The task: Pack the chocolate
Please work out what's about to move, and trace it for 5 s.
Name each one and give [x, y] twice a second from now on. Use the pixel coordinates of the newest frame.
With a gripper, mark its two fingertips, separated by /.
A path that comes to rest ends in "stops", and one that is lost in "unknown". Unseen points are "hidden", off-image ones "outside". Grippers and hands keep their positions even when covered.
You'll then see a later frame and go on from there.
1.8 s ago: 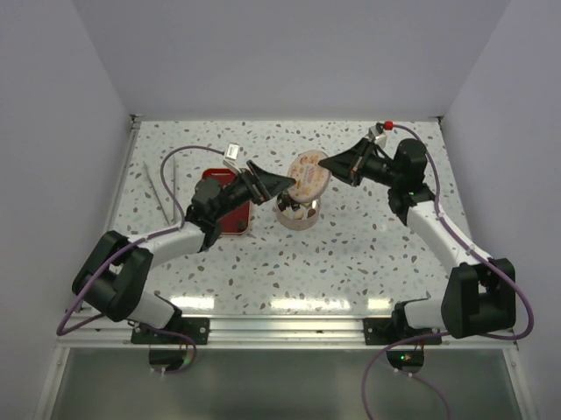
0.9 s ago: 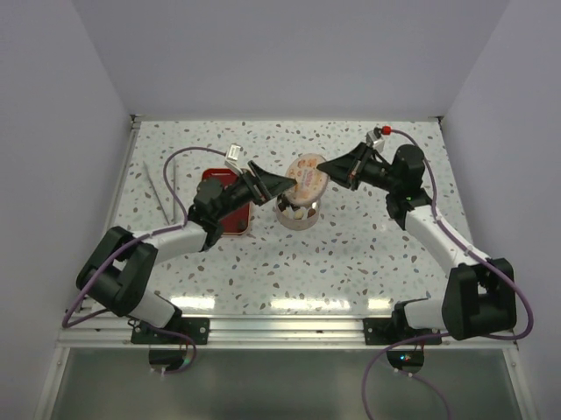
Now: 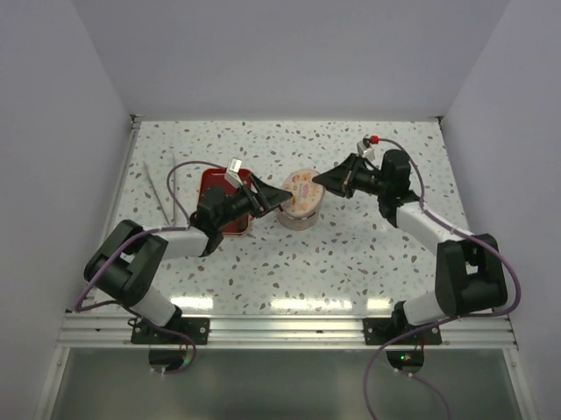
round pink patterned lid: [302, 193] [300, 201] [298, 201] [298, 200] [298, 202] [302, 199] [307, 195] [314, 193] [322, 191] [327, 190] [330, 188]
round tin of chocolates: [297, 208] [298, 207] [298, 207] [298, 207] [302, 208] [306, 207] [311, 206] [318, 204] [325, 202] [329, 202] [333, 202]
robot's left gripper: [284, 200]/[292, 194] [278, 210]/[290, 204] [275, 208]/[290, 204] [274, 205]/[290, 202] [281, 188]/[297, 187] [279, 192]/[294, 192] [278, 191]/[293, 192] [279, 196]/[295, 197] [280, 194]/[296, 195] [292, 196]/[308, 198] [299, 202]/[315, 203]
robot's right gripper: [313, 180]/[314, 182] [311, 192]/[311, 194] [308, 193]/[309, 195] [308, 192]/[309, 193] [310, 192]/[311, 193] [313, 187]/[313, 189] [318, 183]/[318, 185] [325, 182]/[325, 183] [332, 178]/[332, 180] [339, 178]/[339, 179] [340, 177]/[340, 178]

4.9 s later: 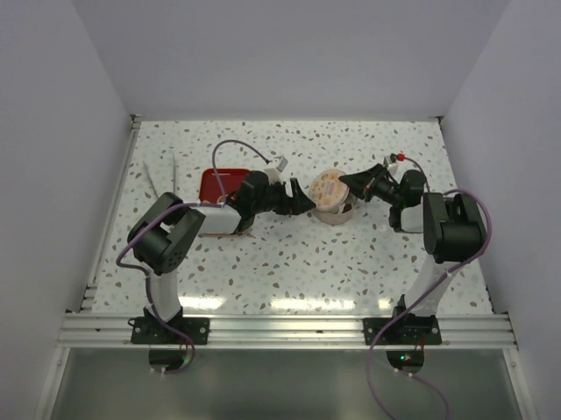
round pink patterned lid: [330, 190] [334, 178] [338, 167] [340, 163] [341, 168] [341, 171] [339, 176] [331, 187] [327, 192] [324, 196] [319, 198]
round tin of chocolates: [333, 202] [333, 202] [334, 202] [334, 202] [331, 206] [322, 208] [314, 209] [303, 205] stops
robot's left gripper: [298, 203]/[315, 204] [297, 199]/[313, 200] [300, 186]/[319, 188] [297, 192]/[317, 197] [295, 191]/[314, 196] [294, 192]/[305, 196] [291, 192]/[298, 194] [281, 189]/[288, 191] [279, 191]/[286, 193] [279, 186]/[293, 190] [281, 187]/[297, 191]
robot's right gripper: [340, 178]/[340, 179] [342, 167]/[341, 168] [354, 148]/[353, 150] [353, 152]/[353, 154] [353, 156]/[353, 158] [352, 160]/[352, 161] [351, 164]/[351, 166] [341, 175]/[341, 176] [338, 185]/[338, 187] [337, 189]/[338, 190] [335, 195]/[338, 200]

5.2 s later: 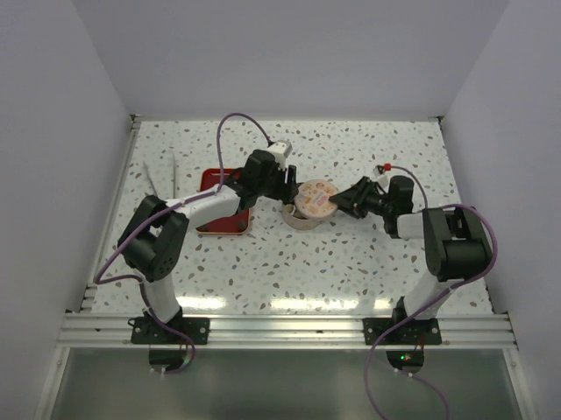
round pink patterned lid: [316, 199] [312, 199] [309, 199] [308, 199] [307, 199] [306, 199] [304, 199] stops
robot's left gripper: [281, 186]/[297, 191] [281, 186]/[297, 191] [280, 183]/[296, 187] [276, 189]/[293, 194] [275, 193]/[293, 197] [278, 198]/[295, 202] stops
robot's right gripper: [330, 198]/[333, 203] [325, 198]/[329, 203] [322, 201]/[326, 206] [319, 201]/[323, 206] [318, 201]/[323, 205] [318, 201]/[323, 205] [316, 201]/[322, 205] [314, 200]/[320, 204] stops

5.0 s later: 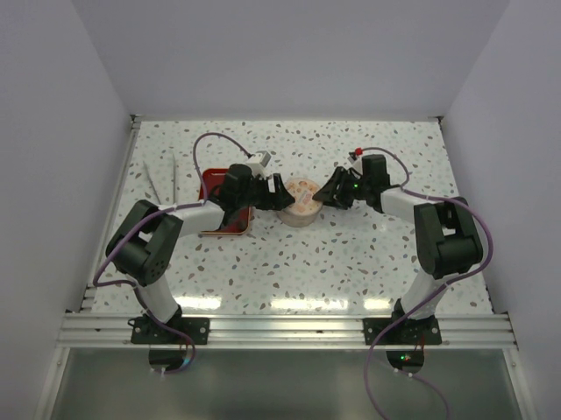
robot's right gripper: [313, 197]/[319, 202] [311, 198]/[319, 202] [311, 198]/[319, 202] [311, 196]/[318, 200] [311, 195]/[319, 200] [310, 197]/[320, 201] [309, 194]/[321, 198] [309, 187]/[321, 192] [311, 188]/[324, 192] [312, 184]/[326, 188] [315, 185]/[330, 188]

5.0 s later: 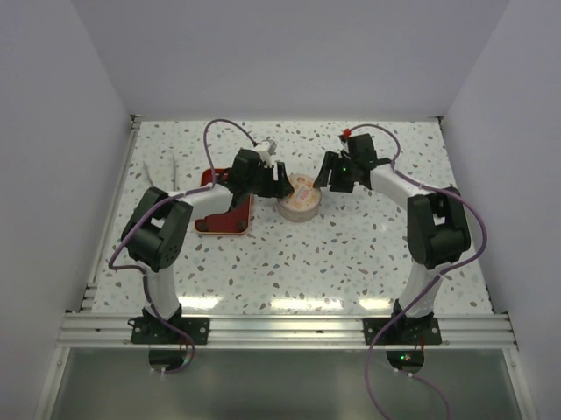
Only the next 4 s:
robot's left gripper: [275, 187]/[292, 189] [275, 190]/[292, 191] [273, 194]/[291, 196] [271, 195]/[288, 196] [271, 197]/[288, 197] [271, 197]/[288, 198] [256, 181]/[279, 185] [183, 167]/[211, 163] [169, 169]/[200, 166]
robot's right gripper: [315, 185]/[330, 189] [314, 185]/[330, 188] [312, 188]/[327, 189] [310, 191]/[326, 192] [308, 193]/[324, 193] [307, 194]/[324, 193] [308, 185]/[331, 184] [357, 185]/[383, 189] [373, 179]/[401, 184]

